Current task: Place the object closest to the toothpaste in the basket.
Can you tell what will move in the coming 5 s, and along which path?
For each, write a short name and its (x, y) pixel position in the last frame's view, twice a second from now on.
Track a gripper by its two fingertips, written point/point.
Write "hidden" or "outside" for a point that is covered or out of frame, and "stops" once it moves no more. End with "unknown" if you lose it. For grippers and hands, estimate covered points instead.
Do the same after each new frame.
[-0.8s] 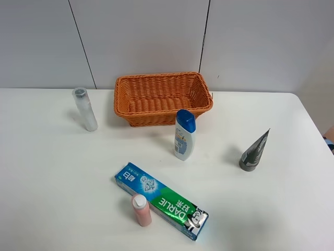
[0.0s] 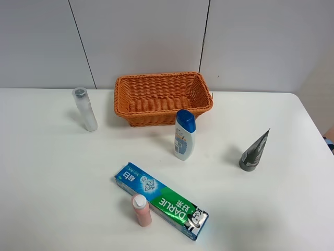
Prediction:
black robot gripper: outside outside (205, 166)/(229, 168) (179, 182)/(210, 179) (147, 202)/(186, 192) (114, 222)/(162, 205) (113, 220)/(161, 205) (114, 218)/(157, 205) (117, 219)/(157, 207) (123, 218)/(155, 208) (130, 217)/(150, 211)

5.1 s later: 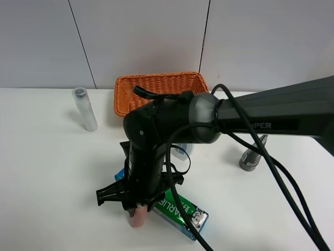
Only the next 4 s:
small pink bottle: (139, 212) (110, 80) (171, 72) (165, 91) (159, 102) (157, 104) stops
black robot gripper: (131, 216)/(148, 211) (104, 82)/(123, 82) (166, 73)/(181, 72) (166, 69)/(191, 66) outside outside outside outside outside

